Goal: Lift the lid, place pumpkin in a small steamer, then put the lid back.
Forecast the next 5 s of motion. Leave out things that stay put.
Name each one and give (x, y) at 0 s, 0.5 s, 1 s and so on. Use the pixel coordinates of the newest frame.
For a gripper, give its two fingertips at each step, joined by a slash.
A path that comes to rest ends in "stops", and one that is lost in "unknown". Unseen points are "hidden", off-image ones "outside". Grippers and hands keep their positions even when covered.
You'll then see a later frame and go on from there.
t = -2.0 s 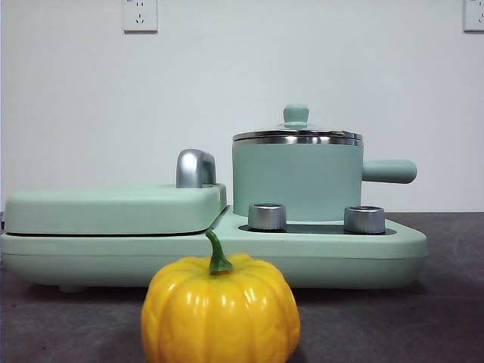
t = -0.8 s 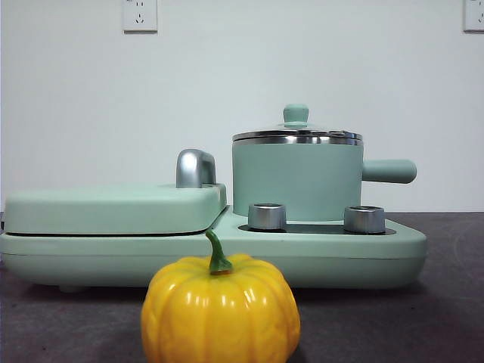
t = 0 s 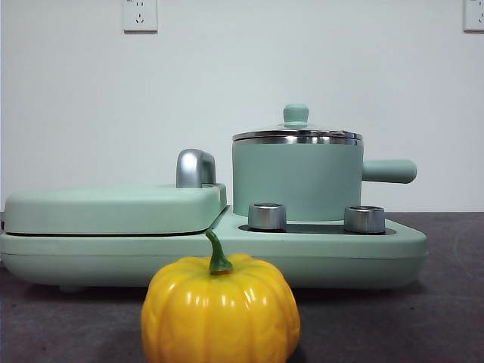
left gripper: outside (29, 82)/(34, 75) (83, 44)/(87, 37) (117, 27)/(124, 18) (142, 23)/(154, 12) (200, 47)/(222, 36) (254, 66)/(277, 57) (279, 81)/(301, 74) (290, 105)/(312, 100) (285, 120)/(312, 116) (287, 118)/(313, 115)
right gripper: outside outside (479, 64)/(482, 68) (438, 54)/(451, 59) (424, 42)/(438, 49) stops

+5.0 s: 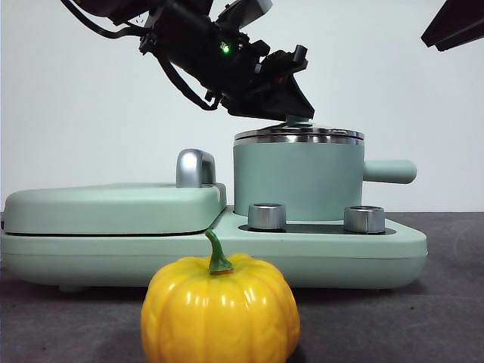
glass lid with green knob: (299, 129) (294, 119) (267, 90) (201, 49) (114, 43) (54, 46) (39, 39) stops
yellow pumpkin: (220, 311) (220, 311) (220, 311) (220, 311) (220, 311) (220, 311) (220, 311) (220, 311) (221, 311) (235, 315) (298, 184)
left gripper: (287, 119)/(313, 116) (282, 105)/(309, 102) (256, 74)/(283, 71) (191, 27)/(216, 23) (111, 22)/(133, 17) (54, 27)/(76, 23) (37, 20)/(60, 17) stops
right gripper: (424, 42)/(438, 49) (424, 42)/(438, 49) (423, 41)/(437, 49) (408, 34)/(421, 44) (371, 15)/(381, 31) (325, 55)/(335, 71) (262, 156)/(280, 164) (209, 284)/(246, 253) (202, 342)/(250, 300) (214, 346)/(265, 303) (270, 170)/(331, 174)

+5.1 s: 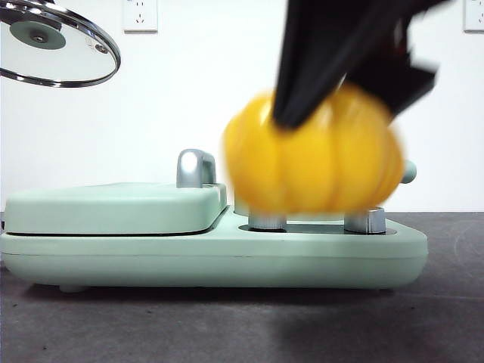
glass lid with green knob: (37, 42) (37, 42) (37, 42) (37, 42) (37, 42) (41, 49) (44, 51) (44, 51) (44, 51) (44, 51) (59, 48)
yellow pumpkin: (313, 149) (338, 27) (334, 19) (310, 77) (302, 130) (304, 150) hidden hidden hidden hidden hidden
left gripper: (36, 23)/(59, 20) (36, 23)/(59, 20) (36, 23)/(59, 20) (36, 23)/(59, 20) (36, 23)/(59, 20) (41, 31)/(64, 27) (44, 33)/(67, 30) (44, 33)/(67, 30) (44, 33)/(67, 30) (44, 33)/(67, 30) (59, 30)/(82, 26)
right gripper: (284, 124)/(347, 141) (308, 23)/(372, 26) (302, 2)/(368, 14) (282, 65)/(343, 71) (275, 122)/(332, 122) (274, 155)/(322, 154) (269, 170)/(313, 170) (266, 149)/(309, 152) (267, 91)/(311, 102) (297, 58)/(339, 71) (366, 46)/(409, 59)

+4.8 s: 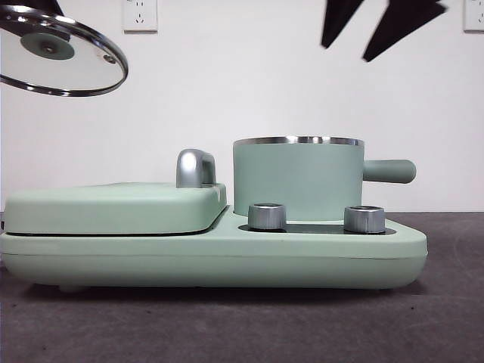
glass lid with green knob: (46, 51) (76, 45) (113, 31) (196, 30) (252, 74) (285, 107) (294, 119) (301, 122) (296, 127) stops
left gripper: (46, 33)/(70, 30) (75, 26)/(98, 22) (115, 9)/(138, 4) (191, 6)/(214, 1) (240, 55)/(266, 50) (273, 92)/(299, 88) (283, 107)/(308, 103) (289, 110)/(315, 106) (285, 115)/(311, 112) (287, 118)/(312, 115) (268, 112)/(298, 105)
right gripper: (325, 47)/(366, 61) (414, 45)/(459, 57) outside outside outside outside outside outside outside outside outside

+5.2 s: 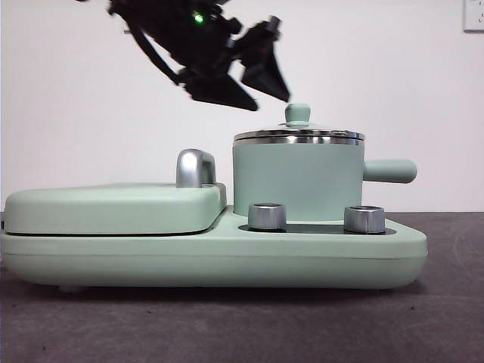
left gripper: (256, 108)/(288, 99) (178, 72)/(215, 50) (51, 61)/(93, 38) (0, 45)/(10, 15) outside outside outside outside outside outside outside
right gripper: outside outside (430, 49)/(478, 62) (409, 63)/(454, 76) (429, 61)/(440, 66) (427, 55)/(436, 61) stops

